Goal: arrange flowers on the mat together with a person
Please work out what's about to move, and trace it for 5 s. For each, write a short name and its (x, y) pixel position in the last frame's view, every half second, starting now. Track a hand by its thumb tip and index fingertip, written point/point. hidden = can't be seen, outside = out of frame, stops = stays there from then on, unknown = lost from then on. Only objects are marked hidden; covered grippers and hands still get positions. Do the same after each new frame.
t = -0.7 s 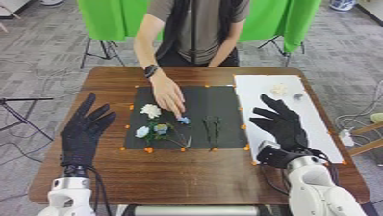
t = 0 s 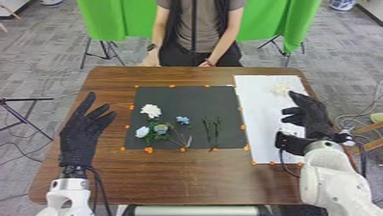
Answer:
left robot hand: (92, 94)/(108, 106) (90, 91)/(106, 103) (89, 87)/(106, 100) (89, 83)/(106, 96) (89, 80)/(107, 94) (89, 80)/(107, 94) (88, 84)/(105, 97) (88, 83)/(106, 96) (88, 83)/(106, 95) (88, 84)/(106, 97) (87, 86)/(105, 99)
right robot hand: (290, 92)/(282, 112) (304, 91)/(300, 88) (304, 93)/(299, 86) (300, 96)/(294, 90) (297, 100)/(290, 98) (296, 97)/(290, 94) (278, 86)/(273, 82) (229, 87)/(223, 84) (215, 113)/(210, 110) (213, 106)/(210, 108) (213, 92)/(213, 98)

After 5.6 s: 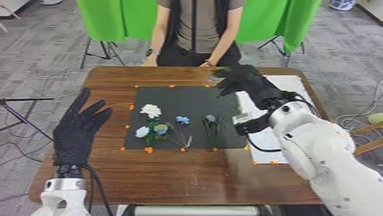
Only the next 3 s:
cream flower head: (279, 90) (279, 90) (279, 90) (276, 93) (259, 106) (243, 119) (229, 130)
left robot hand: (86, 89)/(104, 102) (90, 94)/(107, 107) (94, 98)/(109, 111) (97, 102)/(111, 115) stops
right robot hand: (213, 74)/(217, 86) (232, 82)/(231, 94) (251, 90)/(245, 103) (266, 96)/(256, 110) (262, 97)/(253, 110) (258, 97)/(251, 111) (255, 98)/(248, 111)
human hand (with wristwatch) on the left: (156, 68)/(147, 71) (195, 70)/(190, 77) (234, 72)/(233, 82) (259, 70)/(261, 82) (228, 54)/(229, 64) (197, 38)/(197, 46) (172, 25)/(171, 31)

